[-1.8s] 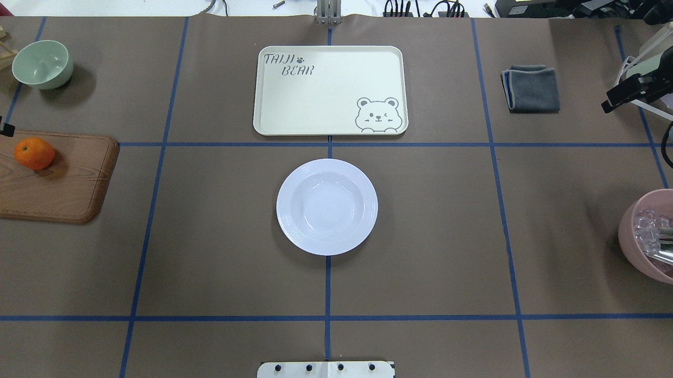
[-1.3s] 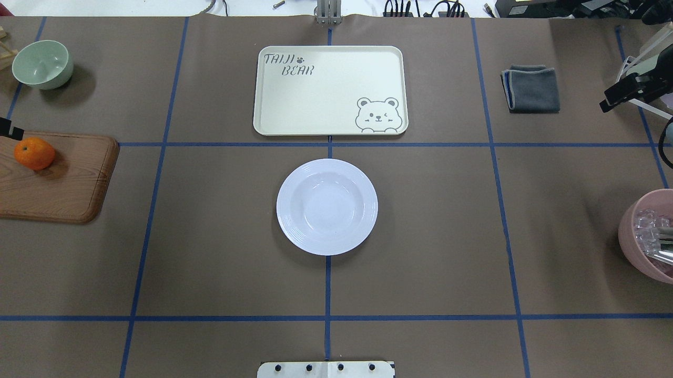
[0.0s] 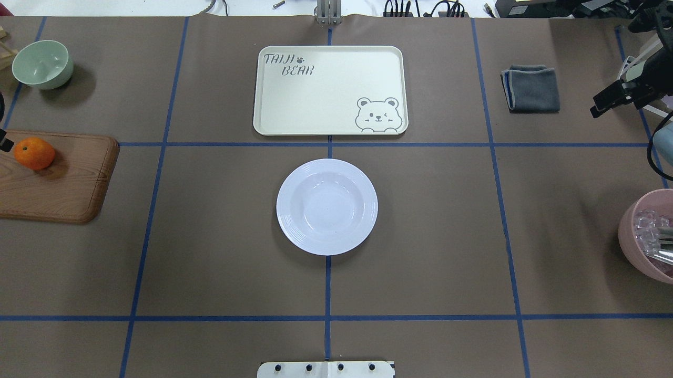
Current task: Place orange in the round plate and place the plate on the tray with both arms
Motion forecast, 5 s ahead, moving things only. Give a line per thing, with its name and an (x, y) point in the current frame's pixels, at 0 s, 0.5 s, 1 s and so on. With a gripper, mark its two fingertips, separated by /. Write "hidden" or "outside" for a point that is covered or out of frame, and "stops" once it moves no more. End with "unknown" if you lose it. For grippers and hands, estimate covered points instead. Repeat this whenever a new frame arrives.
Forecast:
orange: (35, 153) (35, 153) (35, 153) (35, 153) (35, 153) (35, 153) (35, 153) (41, 148) (113, 144) (230, 164) (298, 185)
robot's left gripper: outside/(8, 147) outside/(12, 151) outside/(11, 148) outside/(18, 140) outside/(36, 138) (15, 143)/(51, 148) (18, 150)/(53, 154) (29, 146)/(57, 149) (98, 143)/(127, 140) (221, 170)/(250, 161) (291, 189)/(321, 179)
robot's right gripper: (595, 114)/(635, 105) (590, 115)/(630, 106) (583, 121)/(623, 111) (579, 123)/(619, 115) (576, 127)/(616, 119) (572, 130)/(612, 122) (570, 132)/(609, 124) (567, 133)/(606, 125) (566, 134)/(605, 125) (559, 136)/(597, 127) (553, 137)/(591, 127)

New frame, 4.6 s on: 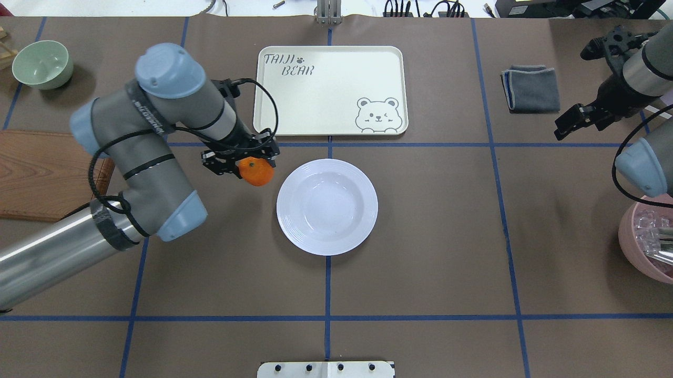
orange: (257, 169) (309, 190) (320, 198) (324, 205) stops
robot's left gripper: (243, 173)/(272, 164) (297, 193)/(327, 183) (306, 202)/(335, 193) (308, 208)/(338, 199) (309, 209)/(342, 200) (273, 199)/(311, 187) (210, 166)/(250, 156) (166, 144)/(206, 137) (155, 135)/(195, 128) (147, 129)/(188, 124) (145, 128)/(185, 123)
robot's right gripper: (558, 137)/(596, 128) (552, 137)/(590, 127) (551, 137)/(589, 128) (551, 138)/(589, 129) (549, 137)/(587, 127) (534, 135)/(572, 127) (462, 157)/(499, 159) (416, 176)/(449, 186) (375, 172)/(402, 190) (356, 175)/(379, 198) (356, 179)/(377, 203)

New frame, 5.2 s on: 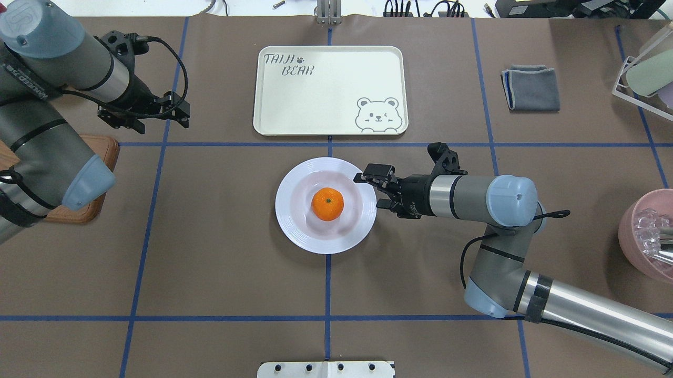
orange: (327, 204) (326, 204) (326, 204) (326, 204) (326, 203) (325, 190) (320, 166) (336, 121) (341, 95) (337, 83) (332, 72)
white round plate: (326, 206) (325, 206) (325, 206) (325, 206) (325, 205) (321, 201) (325, 179) (344, 133) (348, 106) (338, 92) (328, 79)
robot's right gripper: (356, 179)/(377, 202) (360, 176)/(380, 200) (359, 188)/(380, 211) (355, 197)/(375, 217) (353, 204)/(368, 220) (353, 208)/(357, 213) (358, 184)/(359, 186) (375, 142)/(376, 144) (373, 112)/(375, 115) (355, 91)/(356, 94) (343, 94)/(344, 97)

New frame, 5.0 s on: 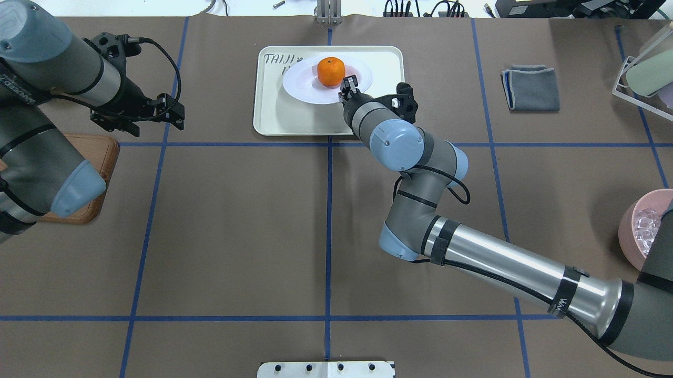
robot's left gripper: (140, 131)/(180, 125) (140, 131)/(181, 125) (140, 131)/(181, 126) (140, 131)/(180, 126) (132, 129)/(172, 124) (87, 115)/(129, 113) (20, 96)/(63, 101) outside/(4, 97) outside outside outside
robot's right gripper: (343, 95)/(344, 97) (339, 93)/(341, 104) (332, 93)/(338, 125) (347, 108)/(354, 144) (383, 115)/(400, 147) (461, 94)/(486, 120) (569, 82)/(603, 90) (644, 86)/outside (671, 98)/outside (671, 106)/outside (667, 111)/outside

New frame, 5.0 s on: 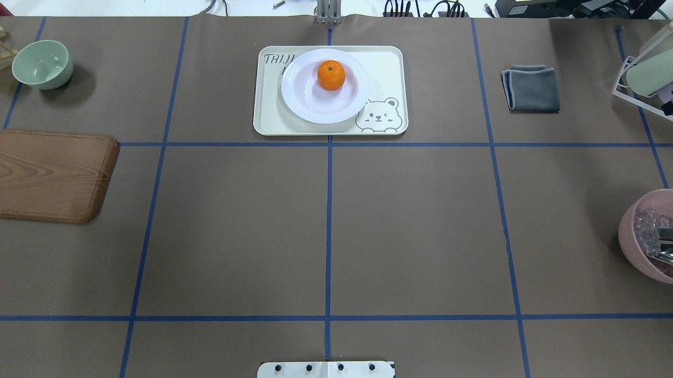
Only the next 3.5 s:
robot's right gripper: (666, 111)/outside (659, 118)/outside (655, 122)/outside stops

